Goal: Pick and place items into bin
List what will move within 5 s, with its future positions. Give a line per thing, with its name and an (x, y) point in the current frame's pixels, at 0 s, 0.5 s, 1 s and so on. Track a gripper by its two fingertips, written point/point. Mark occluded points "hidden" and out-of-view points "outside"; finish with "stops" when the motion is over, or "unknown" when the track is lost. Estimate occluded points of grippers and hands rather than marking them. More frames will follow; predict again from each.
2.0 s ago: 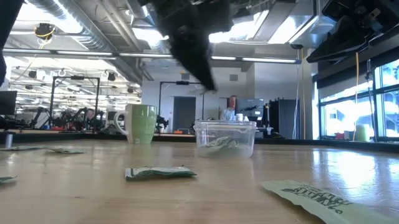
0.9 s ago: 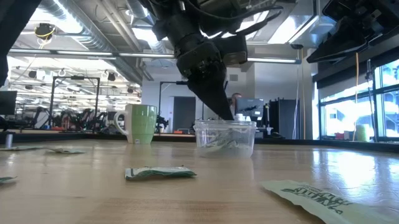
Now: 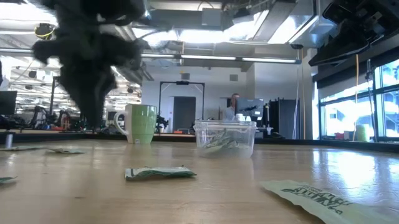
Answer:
green tea packet: (66, 151) (66, 151) (75, 144) (84, 136) (108, 124) (188, 91) (216, 122) (219, 134) stops
robot's left gripper: (97, 128)/(93, 128) (87, 147)/(83, 147) (81, 158)/(78, 158) (80, 159)/(79, 159) (130, 116)/(130, 116) (212, 69)/(212, 69) (234, 117)/(234, 117) (226, 105)/(224, 105) (159, 61)/(158, 59) (66, 118)/(65, 118) (29, 137)/(30, 137)
robot's right gripper: (312, 60)/(309, 64) (311, 58)/(307, 62) (311, 58)/(308, 62) (311, 59)/(308, 62) (312, 59)/(308, 62) (311, 59)/(307, 62) (311, 69)/(307, 72) (311, 69)/(307, 72) (311, 69)/(307, 72) (310, 68)/(306, 71) (306, 60)/(302, 63)

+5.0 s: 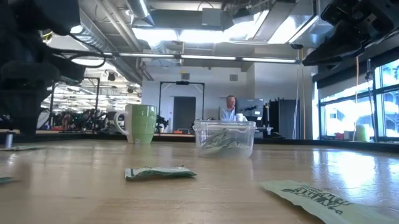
green tea packet: (22, 149) (24, 146) (30, 140) (98, 106) (195, 79) (218, 119) (215, 125) stops
robot's left gripper: (29, 137)/(30, 137) (12, 155)/(13, 156) (27, 150)/(27, 150) (88, 118)/(88, 118) (202, 85)/(202, 85) (221, 121)/(221, 120) (207, 90)/(207, 88) (86, 77)/(86, 77) outside outside outside
robot's right gripper: (306, 60)/(302, 63) (305, 58)/(301, 62) (305, 58)/(301, 62) (305, 59)/(301, 62) (305, 59)/(301, 62) (305, 59)/(301, 62) (306, 60)/(303, 64) (309, 65)/(305, 68) (307, 61)/(303, 65) (299, 47)/(296, 51) (300, 47)/(296, 51)

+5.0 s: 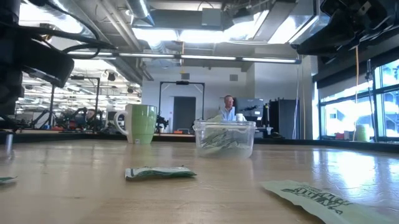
green tea packet: hidden hidden hidden hidden hidden (66, 98) (102, 105) (163, 116) (223, 128) stops
robot's left gripper: outside outside outside outside outside outside (189, 62)/(189, 62) (232, 106)/(232, 106) (221, 107)/(220, 107) (184, 86)/(181, 84) (190, 122)/(185, 122)
robot's right gripper: (300, 47)/(296, 51) (300, 47)/(296, 51) (300, 47)/(296, 51) (300, 47)/(296, 51) (300, 47)/(296, 52) (300, 47)/(296, 52) (301, 50)/(297, 54) (303, 55)/(299, 58) (304, 57)/(300, 60) stops

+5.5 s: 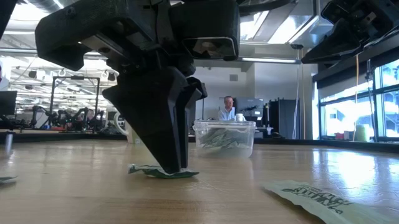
green tea packet: (163, 171) (170, 167) (193, 93) (228, 110) (225, 122) (225, 129) stops
green tea packet: (3, 180) (3, 180) (3, 180) (3, 180) (3, 180) (3, 180) (3, 180) (3, 180) (3, 181) (17, 176) (87, 140)
robot's left gripper: (176, 174)/(169, 177) (173, 170)/(171, 171) (205, 96)/(205, 96) (232, 105)/(232, 105) (227, 116)/(228, 117) (196, 86)/(195, 85) (69, 73)/(69, 70) (22, 68)/(20, 62) (9, 172)/outside outside outside

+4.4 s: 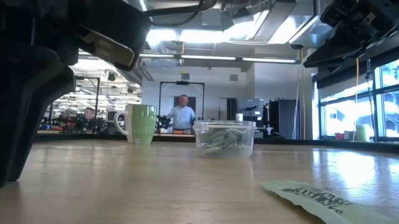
green tea packet: (3, 183) (73, 147) (144, 111) (213, 94) (222, 117) (221, 122) stops
robot's left gripper: outside outside (96, 107)/(96, 107) (237, 82)/(237, 82) (235, 113)/(235, 113) (219, 88)/(221, 87) (175, 43)/(176, 40) (148, 57)/(149, 55) (150, 53)/(151, 51) (151, 52)/(151, 48) (150, 51)/(150, 48)
robot's right gripper: (306, 61)/(303, 65) (306, 61)/(303, 65) (306, 61)/(303, 65) (307, 62)/(303, 66) (309, 65)/(305, 68) (309, 64)/(305, 68) (314, 62)/(308, 66) (307, 65)/(303, 67) (296, 42)/(292, 42) (295, 16)/(286, 19) (280, 86)/(266, 89)

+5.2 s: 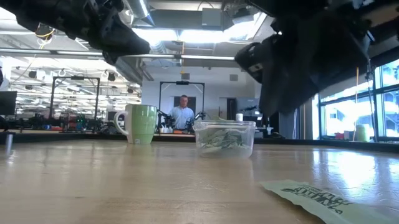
green tea packet: (325, 203) (325, 203) (325, 203) (314, 196) (317, 173) (287, 158) (257, 142) (227, 127) stops
robot's left gripper: (149, 50)/(149, 46) (147, 56)/(146, 52) (147, 56)/(146, 52) (147, 56)/(146, 52) (147, 56)/(146, 52) (146, 57)/(145, 53) (143, 61)/(142, 58) (143, 61)/(142, 58) (142, 60)/(140, 55) (128, 47)/(117, 40) (56, 95)/(31, 89)
robot's right gripper: (282, 110)/(266, 111) (291, 163)/(267, 157) (292, 172)/(269, 165) (292, 212)/(279, 205) (292, 157)/(291, 157) (229, 63)/(229, 63) (227, 113)/(227, 113) (227, 131)/(227, 131) (222, 105)/(221, 105) (259, 52)/(255, 58) (263, 46)/(260, 54)

